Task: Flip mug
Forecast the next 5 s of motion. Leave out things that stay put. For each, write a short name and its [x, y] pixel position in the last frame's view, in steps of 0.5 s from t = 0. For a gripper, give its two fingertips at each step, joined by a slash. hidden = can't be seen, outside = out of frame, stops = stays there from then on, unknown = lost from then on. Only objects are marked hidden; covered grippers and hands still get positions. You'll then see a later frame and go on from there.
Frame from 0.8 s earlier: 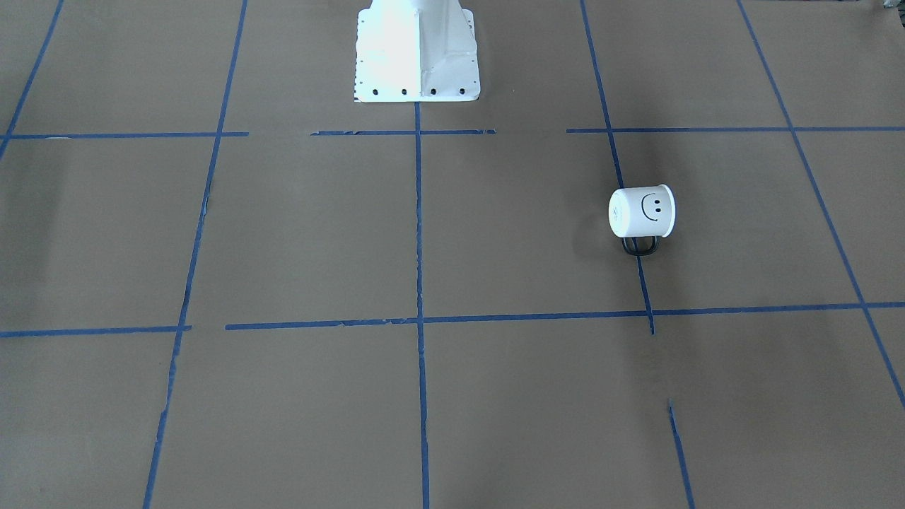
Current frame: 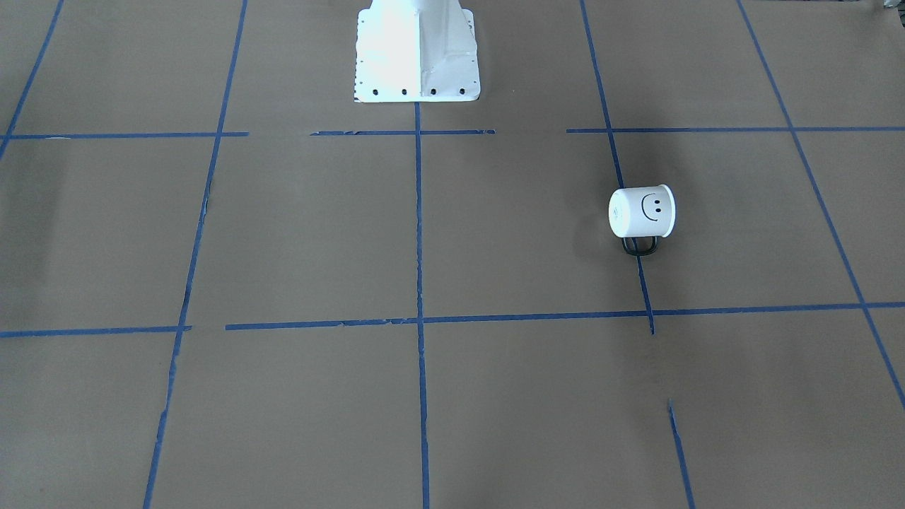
white smiley mug with black handle: [642, 213] [642, 213] [642, 213] [642, 213] [642, 213] [639, 210] [630, 201] [594, 213] [544, 236] [480, 235] [424, 233]
robot's left gripper: outside [881, 233]/[831, 227] [770, 245]/[732, 241] [715, 234]/[687, 220] [683, 223]/[660, 206] [649, 209]/[633, 194] [616, 181]/[612, 177] [589, 196]/[588, 195] [530, 225]/[528, 225] [442, 233]/[439, 234] [407, 233]/[404, 235]

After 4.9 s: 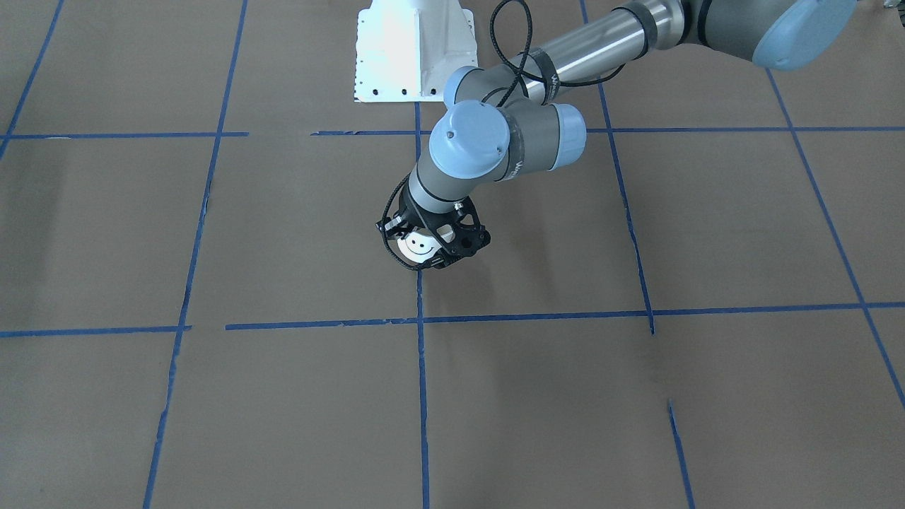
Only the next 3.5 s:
robot's left gripper: [407, 232]/[404, 234] [407, 237]/[402, 240] [425, 209]/[383, 226] [511, 204]/[461, 214] [704, 231]/[648, 226] outside/[865, 208] outside outside

